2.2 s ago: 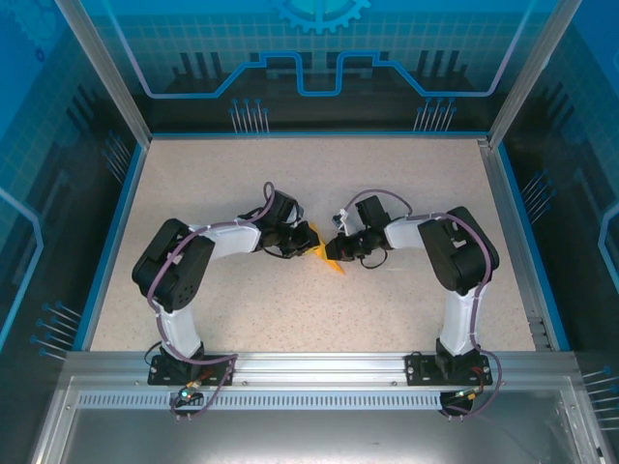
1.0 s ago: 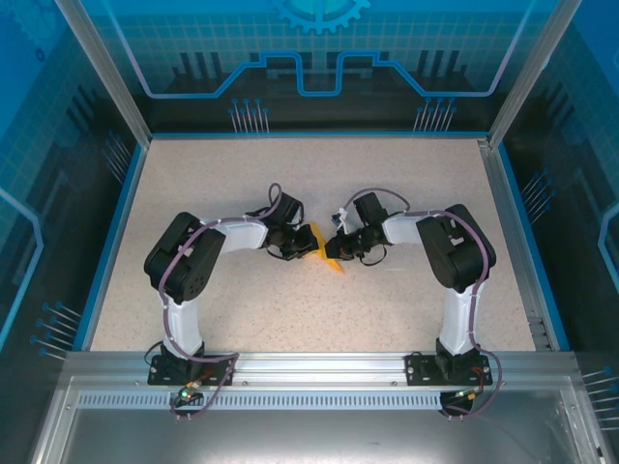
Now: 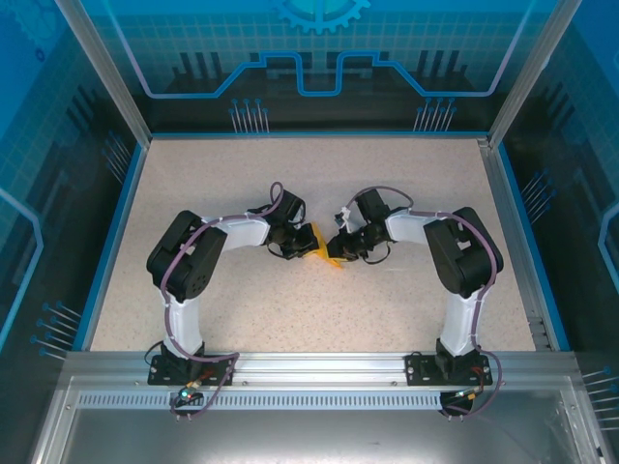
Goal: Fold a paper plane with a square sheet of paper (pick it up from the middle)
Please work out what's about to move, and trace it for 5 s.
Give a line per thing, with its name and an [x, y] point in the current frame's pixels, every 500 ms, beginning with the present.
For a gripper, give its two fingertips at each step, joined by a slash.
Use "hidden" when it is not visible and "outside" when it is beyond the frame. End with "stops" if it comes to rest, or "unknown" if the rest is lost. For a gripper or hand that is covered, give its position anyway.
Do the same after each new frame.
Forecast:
robot's right gripper: [326, 257]/[328, 258] [330, 261]/[331, 262] [332, 265]/[334, 266] [335, 270]/[336, 270] [337, 272]/[338, 272] [338, 261]/[344, 262] [322, 264]/[325, 264] [325, 269]/[328, 269] [327, 270]/[329, 270] [334, 274]/[336, 274] [341, 278]/[343, 278]

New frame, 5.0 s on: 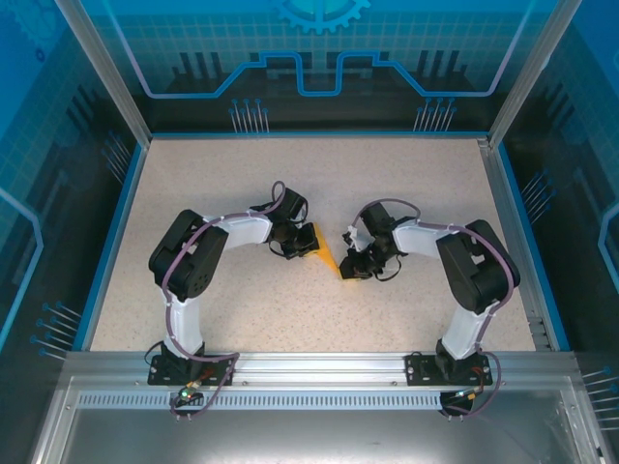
robot's left gripper: [314, 251]/[315, 251] [314, 251]/[315, 251] [314, 251]/[315, 251] [314, 251]/[315, 251] [314, 251]/[315, 251] [315, 241]/[316, 241] [308, 241]/[310, 240] [305, 238]/[306, 238] [299, 234]/[301, 234] [292, 229]/[295, 228] [307, 228]/[309, 227]
robot's right gripper: [341, 278]/[343, 279] [323, 259]/[326, 259] [333, 273]/[335, 273] [329, 256]/[331, 256] [325, 260]/[327, 260] stops

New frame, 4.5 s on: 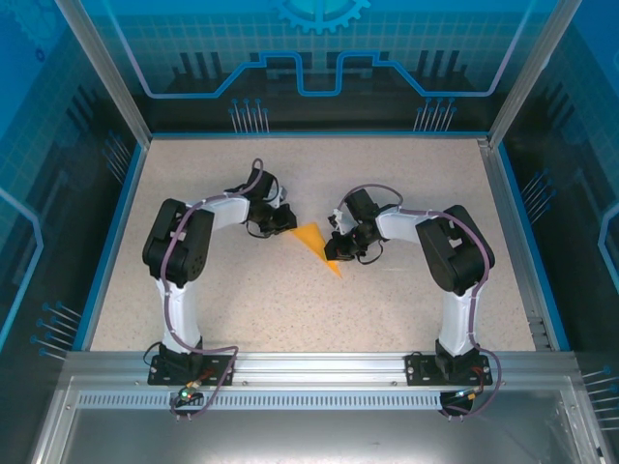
robot's left gripper: [292, 228]/[295, 227] [308, 228]/[310, 227] [311, 241]/[313, 241] [293, 231]/[295, 230] [301, 224]/[303, 224] [307, 243]/[308, 242] stops
robot's right gripper: [327, 260]/[328, 261] [327, 261]/[328, 261] [327, 261]/[328, 261] [327, 261]/[328, 261] [327, 261]/[327, 261] [326, 259]/[327, 260] [315, 247]/[316, 247] [315, 252]/[316, 252] [330, 266]/[331, 266] [342, 280]/[343, 280] [321, 249]/[322, 249]

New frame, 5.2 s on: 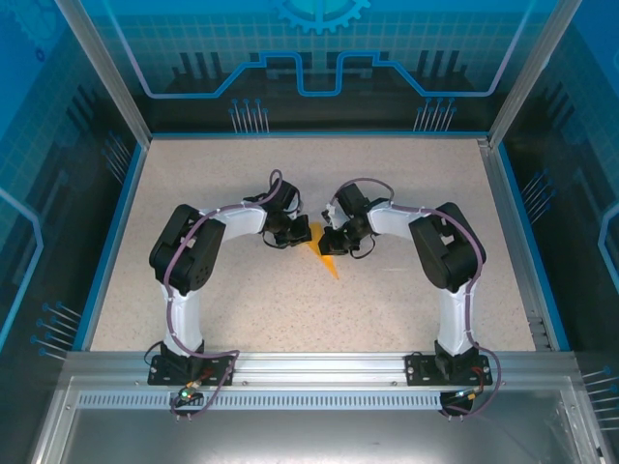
robot's left gripper: [307, 241]/[308, 241] [314, 244]/[314, 244] [312, 249]/[313, 248] [312, 248]/[312, 248] [304, 233]/[304, 233] [302, 232]/[303, 232] [298, 229]/[299, 229] [281, 216]/[287, 214] [292, 225]/[310, 220] [310, 238]/[328, 234] [310, 243]/[320, 242]
robot's right gripper: [321, 254]/[322, 255] [321, 254]/[322, 254] [321, 251]/[321, 251] [324, 262]/[324, 262] [325, 263]/[326, 263] [325, 263]/[326, 263] [325, 263]/[325, 263] [320, 246]/[329, 246] [351, 231]/[371, 235] [358, 240]/[386, 245] [357, 243]/[383, 248]

